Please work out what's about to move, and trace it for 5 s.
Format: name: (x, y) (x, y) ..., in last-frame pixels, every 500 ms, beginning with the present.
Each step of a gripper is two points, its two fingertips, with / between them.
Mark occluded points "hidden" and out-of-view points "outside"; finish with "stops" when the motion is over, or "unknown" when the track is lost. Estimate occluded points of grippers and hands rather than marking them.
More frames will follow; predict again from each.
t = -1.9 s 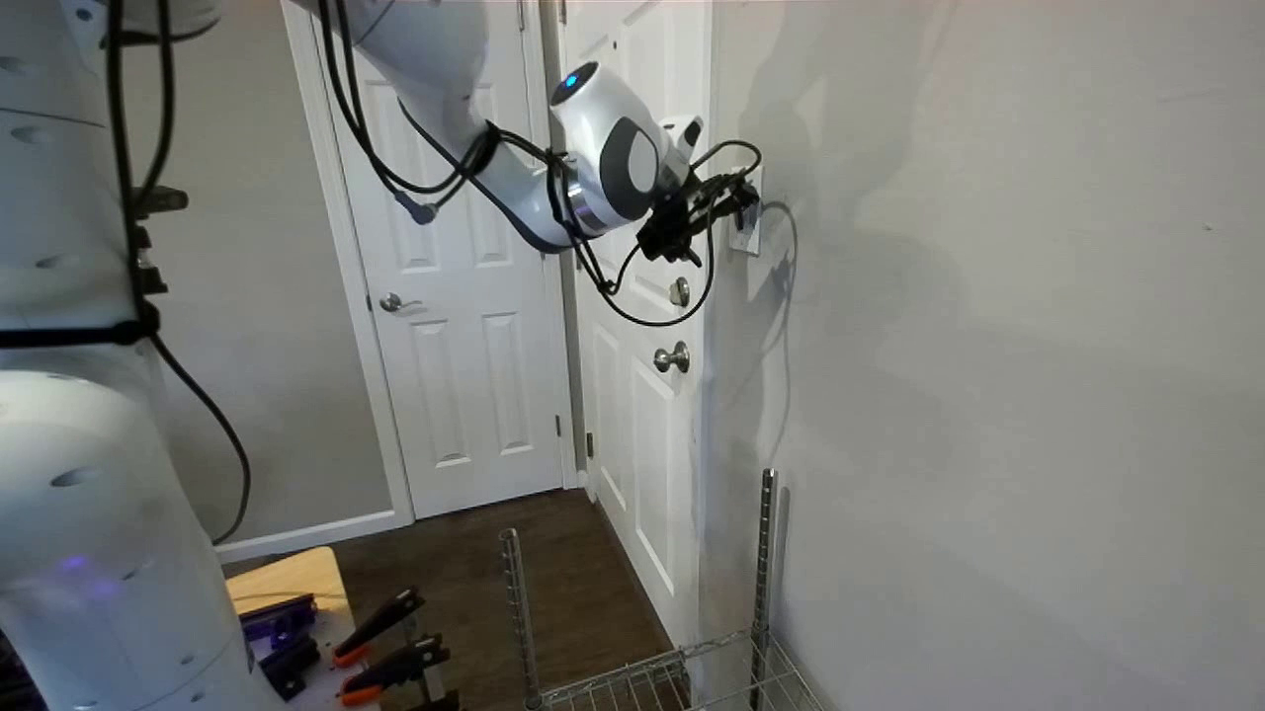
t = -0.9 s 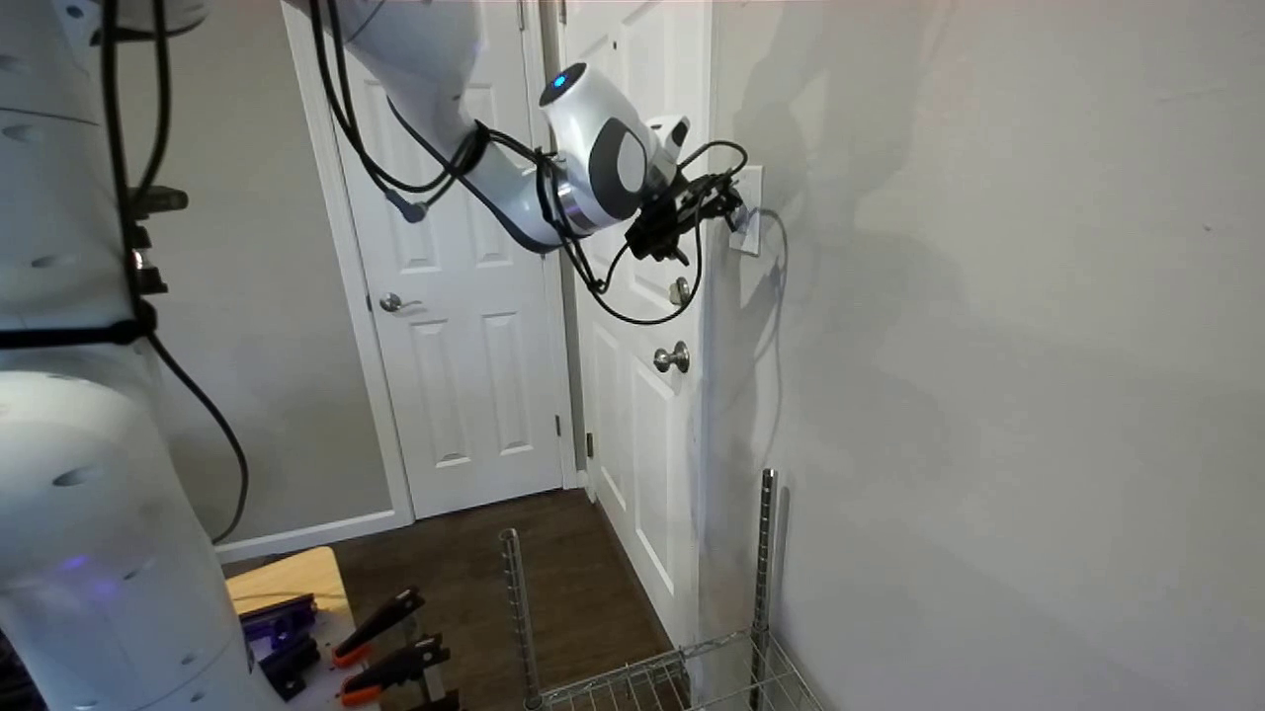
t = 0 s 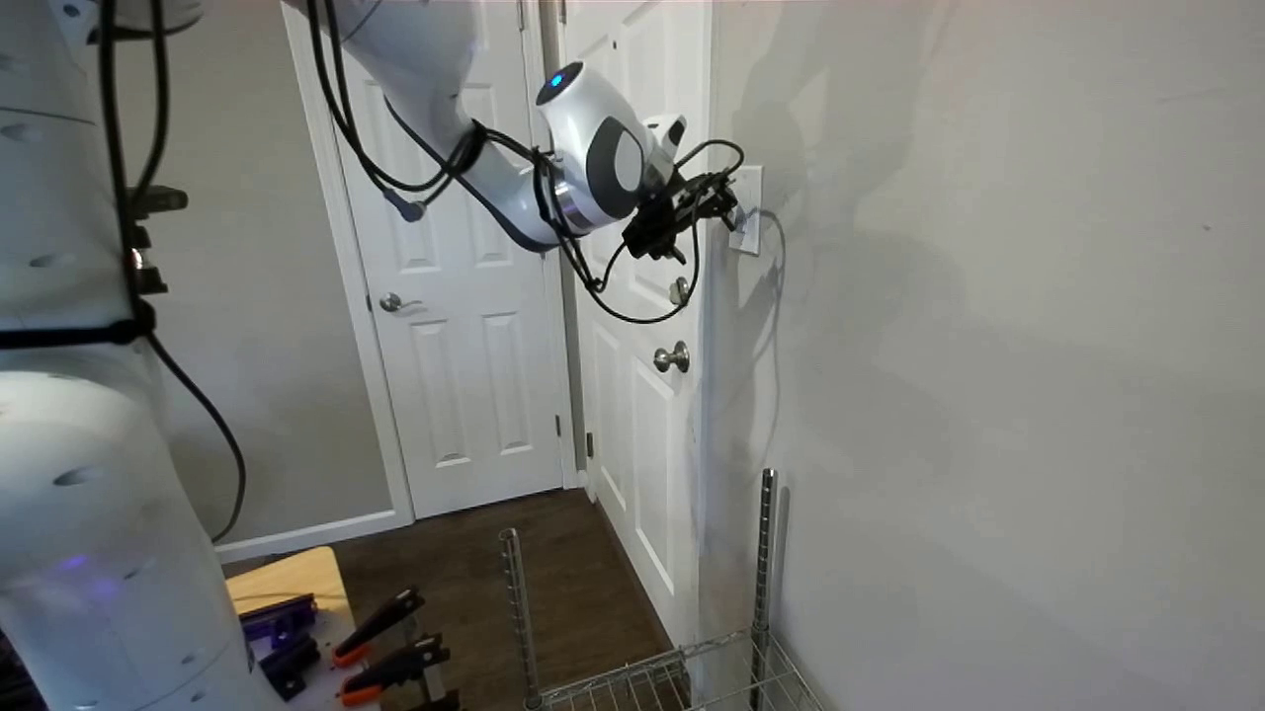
gripper: (730, 230)/(685, 260) (714, 212)/(670, 243) (712, 212)/(669, 244) (707, 203)/(664, 235) (707, 203)/(664, 235) (715, 219)/(671, 250) (725, 231)/(679, 262) (726, 234)/(680, 265) (727, 239)/(681, 269) (721, 224)/(676, 254) (723, 220)/(679, 251)

